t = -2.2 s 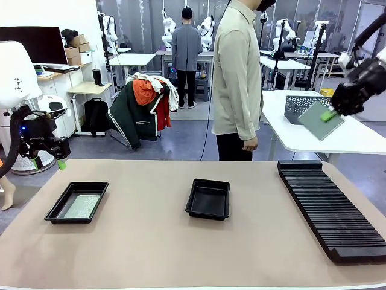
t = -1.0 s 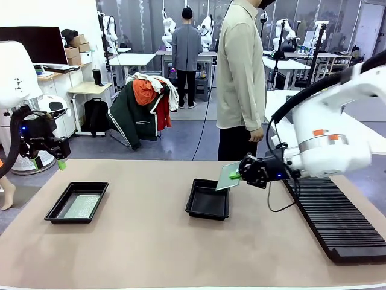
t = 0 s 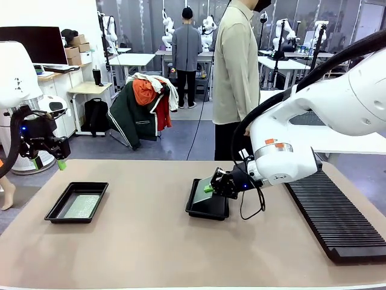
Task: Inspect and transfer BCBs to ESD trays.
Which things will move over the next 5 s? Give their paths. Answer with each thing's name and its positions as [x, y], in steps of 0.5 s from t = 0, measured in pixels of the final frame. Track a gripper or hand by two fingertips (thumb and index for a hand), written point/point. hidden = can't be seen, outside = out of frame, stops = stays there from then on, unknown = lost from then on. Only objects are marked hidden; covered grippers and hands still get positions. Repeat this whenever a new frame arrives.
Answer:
green circuit board: [205, 189] [204, 194] [204, 195] [204, 196] [204, 198] [205, 198] [207, 200] stops
human hand: [254, 134]/[249, 137] outside outside outside outside outside outside outside [255, 147]/[250, 149] [257, 147]/[252, 149] [261, 146]/[256, 149]
robot's right gripper: [206, 190]/[205, 189] [205, 194]/[205, 193] [206, 195]/[205, 194] [206, 195]/[205, 194] [207, 198]/[203, 193] [212, 202]/[200, 192] [224, 194]/[203, 184] [233, 180]/[207, 173] [238, 177]/[211, 172] stops

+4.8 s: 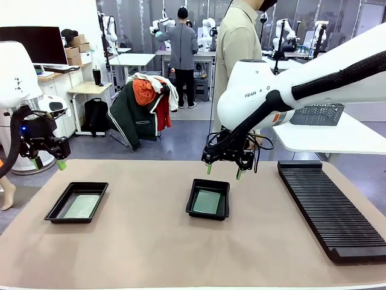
human hand: [261, 146]/[256, 149] [261, 146]/[256, 149] [257, 145]/[252, 148] outside [257, 135]/[252, 138] [256, 135]/[251, 137] stops
robot's left gripper: [63, 169]/[42, 168] [63, 169]/[42, 168] [63, 169]/[42, 168] [92, 161]/[71, 159] [138, 167]/[117, 165] [180, 176]/[160, 174] [194, 182]/[175, 179] [200, 189]/[181, 186] [200, 190]/[181, 188] [196, 194]/[180, 192] [194, 195]/[186, 194]
robot's right gripper: [236, 178]/[210, 172] [236, 178]/[210, 172] [237, 178]/[210, 172] [254, 171]/[227, 161] [274, 174]/[250, 161] [278, 176]/[255, 162] stops

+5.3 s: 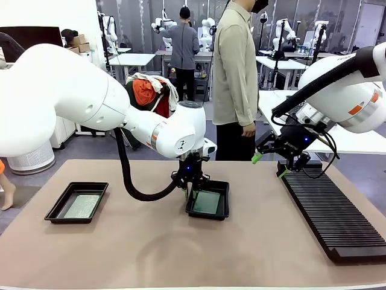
green circuit board: [207, 202] [206, 202] [205, 202] [204, 202] [203, 201] [196, 200] [179, 196] [161, 195] [144, 200] [132, 203] [131, 205]
black plastic tray: [208, 199] [207, 200] [206, 200] [205, 200] [203, 198] [194, 197] [177, 193] [159, 191] [142, 196] [130, 199] [129, 201]
human hand: [254, 134]/[249, 137] [254, 134]/[249, 137] [254, 134]/[250, 137] [255, 134]/[250, 137] [256, 136]/[251, 139] [257, 139]/[252, 142] [256, 144]/[251, 147] [255, 147]/[251, 150] stops
robot's left gripper: [193, 195]/[189, 194] [192, 195]/[191, 195] [192, 194]/[191, 194] [192, 194]/[191, 194] [188, 192]/[187, 192] [182, 194]/[181, 195] [167, 189]/[167, 189] [143, 188]/[143, 188] [127, 191]/[126, 191] [117, 196]/[116, 196] [116, 199]/[115, 199]

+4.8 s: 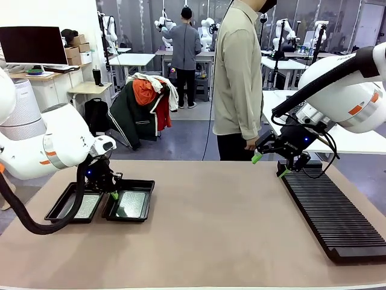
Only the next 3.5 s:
robot's left gripper: [116, 197]/[116, 197] [117, 198]/[116, 199] [120, 197]/[112, 198] [123, 190]/[107, 191] [119, 176]/[93, 175] [116, 172]/[88, 171] stops

